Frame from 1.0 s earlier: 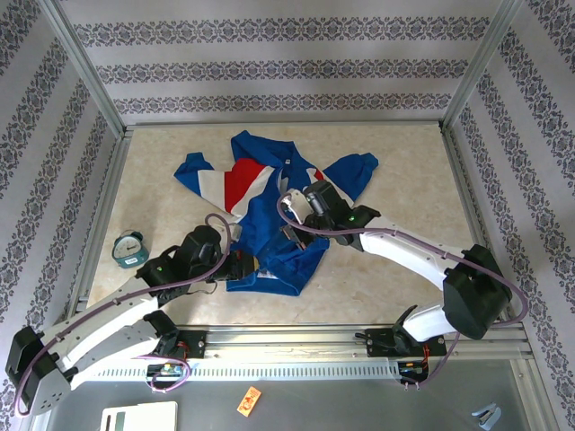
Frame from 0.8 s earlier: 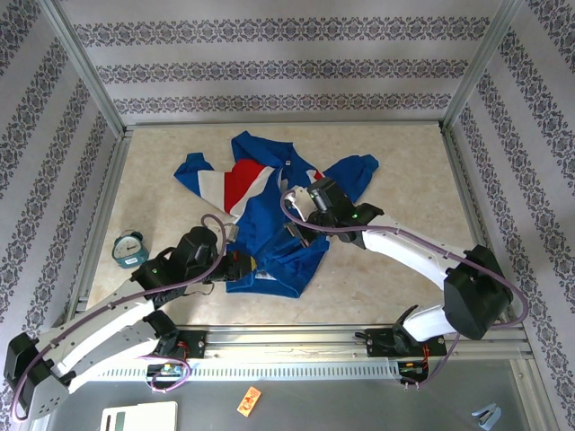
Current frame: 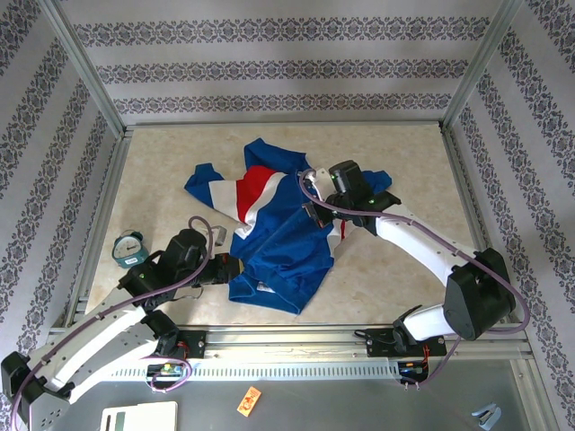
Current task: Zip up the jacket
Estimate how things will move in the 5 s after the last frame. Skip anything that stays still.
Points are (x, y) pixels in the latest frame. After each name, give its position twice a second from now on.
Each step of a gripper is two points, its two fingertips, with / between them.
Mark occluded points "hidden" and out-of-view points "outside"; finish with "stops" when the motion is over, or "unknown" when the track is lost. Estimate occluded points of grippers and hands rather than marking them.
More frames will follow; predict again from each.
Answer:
blue, red and white jacket: (285, 220) (288, 228) (293, 231) (297, 230) (300, 229) stops
robot's left gripper: (241, 266)/(241, 266) (235, 268)/(235, 268) (228, 270)/(228, 270) (226, 270)/(226, 270) (225, 267)/(225, 267) (229, 262)/(229, 262) (226, 278)/(234, 277) (196, 226)/(221, 225) (159, 193)/(197, 195) (157, 209)/(192, 209) (155, 213)/(187, 210)
robot's right gripper: (310, 206)/(310, 206) (320, 200)/(321, 199) (326, 189)/(326, 189) (334, 177)/(334, 177) (340, 168)/(340, 168) (342, 168)/(343, 168) (342, 174)/(352, 173) (358, 167)/(379, 164) (382, 177)/(417, 179) (378, 200)/(411, 202) (376, 200)/(407, 201)

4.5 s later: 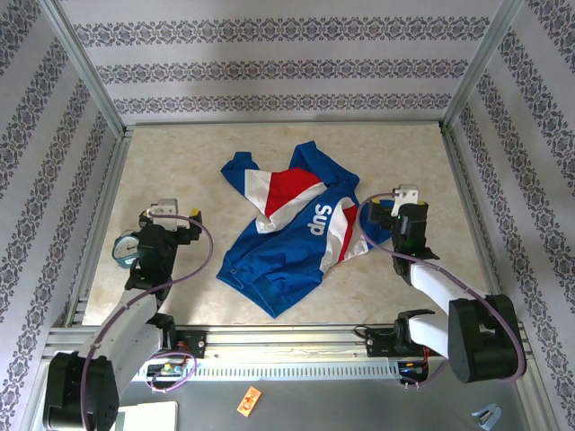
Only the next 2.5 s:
robot's left gripper: (158, 209)/(192, 209) (155, 213)/(187, 210) (164, 204)/(194, 203) (170, 201)/(199, 201) stops

